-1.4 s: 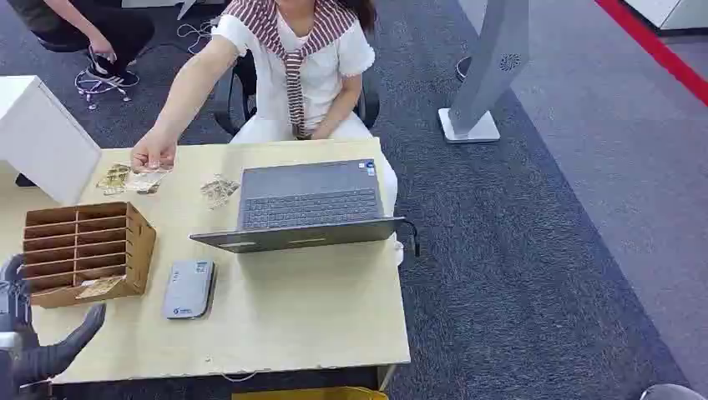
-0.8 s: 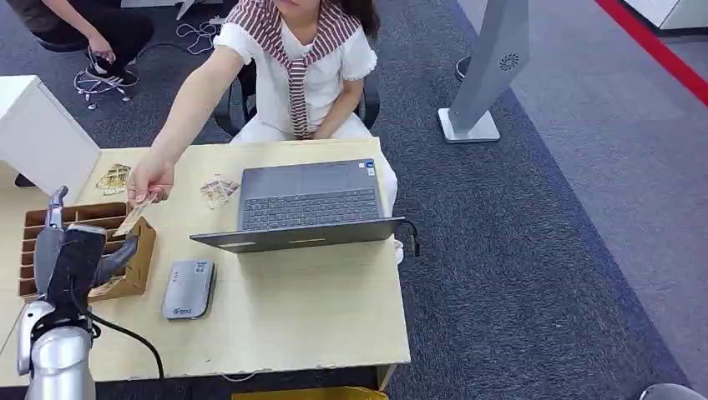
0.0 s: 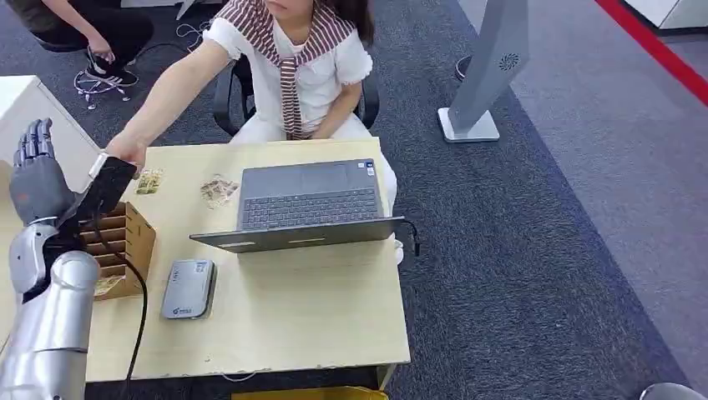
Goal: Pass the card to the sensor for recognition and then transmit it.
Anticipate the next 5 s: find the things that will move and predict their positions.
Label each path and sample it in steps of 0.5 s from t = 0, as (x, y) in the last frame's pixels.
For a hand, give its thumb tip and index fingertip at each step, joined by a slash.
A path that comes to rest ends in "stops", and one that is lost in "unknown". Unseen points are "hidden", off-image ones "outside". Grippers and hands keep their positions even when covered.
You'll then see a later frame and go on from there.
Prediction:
pale printed card: hidden hidden hidden hidden (46, 147) (54, 154) (62, 161) (114, 190) (155, 219) (160, 232) (158, 253)
gray laptop: (306, 208) (306, 208) (306, 208) (306, 208) (306, 208) (306, 208) (306, 208) (306, 208) (308, 210) (311, 215) (313, 228)
robot hand: (97, 186)/(48, 120) (82, 182)/(30, 122) (67, 179)/(13, 123) (52, 171)/(10, 130) (37, 156)/(31, 146) (49, 161)/(44, 151) (61, 166)/(56, 157) (112, 195)/(109, 185) (151, 223)/(149, 212) (157, 236)/(155, 225) (158, 259)/(157, 248)
human hand on the left: (116, 168)/(107, 168) (92, 165)/(86, 168) (68, 163)/(64, 167) (52, 156)/(47, 161) (49, 141)/(37, 147) (157, 138)/(149, 145) (265, 135)/(261, 143) (281, 139)/(277, 145) (278, 141)/(273, 147) (279, 141)/(273, 147) (250, 186)/(236, 207)
human hand on the right: (309, 137)/(305, 145) (308, 137)/(305, 145) (308, 137)/(304, 145) (308, 137)/(304, 145) (308, 137)/(304, 145) (307, 137)/(304, 145) (307, 136)/(303, 145) (308, 138)/(306, 146) (310, 139)/(309, 147) (311, 139)/(310, 147) (393, 202)/(404, 233)

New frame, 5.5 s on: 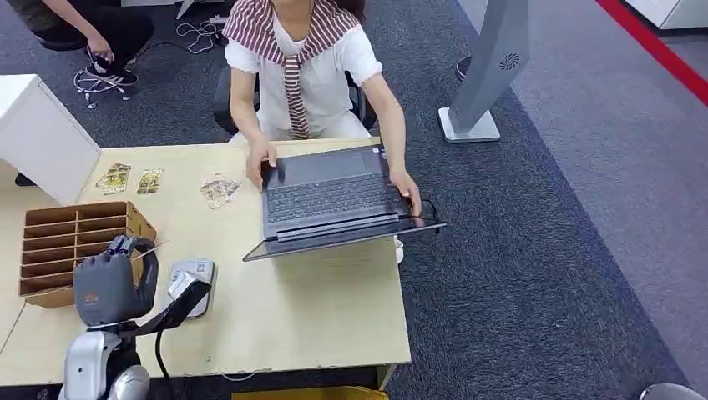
pale printed card: (148, 252) (157, 262) (166, 272) (172, 281) (172, 282) (161, 270) (120, 216) (111, 187) (85, 113) (90, 122) (102, 127)
gray laptop: (334, 203) (331, 196) (327, 188) (324, 182) stops
robot hand: (149, 255)/(148, 244) (157, 266)/(156, 255) (164, 277)/(163, 266) (170, 286)/(169, 275) (170, 288)/(169, 277) (162, 275)/(160, 264) (130, 218)/(128, 207) (114, 191)/(110, 179) (77, 120)/(70, 107) (84, 129)/(76, 110) (95, 146)/(70, 98)
human hand on the left: (273, 165)/(262, 187) (282, 155)/(274, 172) (291, 145)/(285, 157) (299, 137)/(294, 145) (299, 138)/(294, 145) (299, 136)/(296, 143) (272, 124)/(278, 133) (155, 115)/(163, 129) (107, 108)/(90, 138) (99, 117)/(85, 119) (108, 120)/(85, 126)
human hand on the right: (403, 192)/(416, 214) (369, 172)/(378, 189) (335, 151)/(339, 164) (308, 135)/(309, 144) stops

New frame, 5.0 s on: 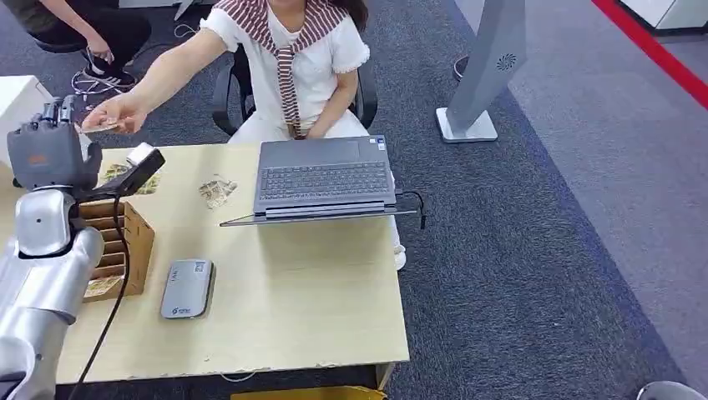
pale printed card: (102, 127) (212, 187) stops
robot hand: (95, 146)/(70, 98) (105, 166)/(69, 94) (114, 260)/(65, 201) (104, 326)/(62, 264) (95, 368)/(56, 303) (90, 346)/(49, 282) (92, 307)/(43, 250) (102, 303)/(55, 246) (107, 305)/(63, 248) stops
human hand on the left: (108, 120)/(85, 126) (198, 182)/(190, 187) (260, 120)/(256, 127) (282, 131)/(277, 139) (295, 138)/(290, 146) stops

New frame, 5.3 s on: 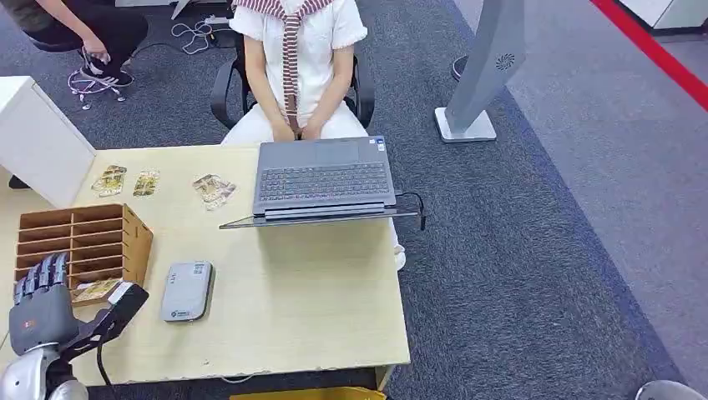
yellow printed card: (95, 290) (96, 288) (96, 286) (91, 269) (78, 226) (65, 184) (54, 145) (63, 130) (79, 129) (85, 131) (166, 172)
robot hand: (106, 312)/(63, 254) (97, 305)/(71, 268) (84, 295)/(82, 285) (78, 278)/(76, 268) (62, 235)/(62, 224) (47, 192)/(47, 181) (35, 152)/(34, 141) (45, 134)/(43, 122) (63, 134)/(61, 122) (70, 138)/(69, 126) (91, 172)/(50, 116)
human hand on the left: (294, 138)/(289, 146) (294, 138)/(289, 146) (294, 138)/(289, 146) (294, 138)/(289, 146) (294, 138)/(289, 146) (294, 138)/(289, 146) (294, 138)/(289, 146) (211, 73)/(212, 98) (106, 99)/(110, 132) (93, 124)/(83, 137) (158, 166)/(145, 169)

